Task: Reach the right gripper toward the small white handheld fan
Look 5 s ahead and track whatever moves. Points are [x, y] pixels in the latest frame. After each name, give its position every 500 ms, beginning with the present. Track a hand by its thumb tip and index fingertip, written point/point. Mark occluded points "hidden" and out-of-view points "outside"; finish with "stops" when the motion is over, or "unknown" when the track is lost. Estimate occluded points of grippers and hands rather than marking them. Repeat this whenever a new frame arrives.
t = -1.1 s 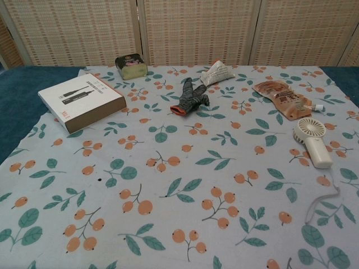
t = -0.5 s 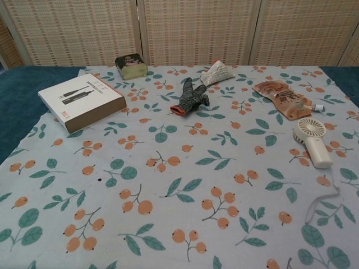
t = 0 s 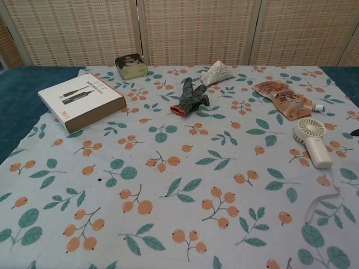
black and orange robot hand: [358, 152]/[351, 133] [358, 158]/[338, 138] [358, 158]/[329, 138] [355, 156]/[324, 137] [350, 154]/[320, 136] [348, 154]/[317, 136] [347, 155]/[316, 137] [347, 156]/[317, 137] [350, 152]/[319, 133] [354, 145]/[322, 126] outside

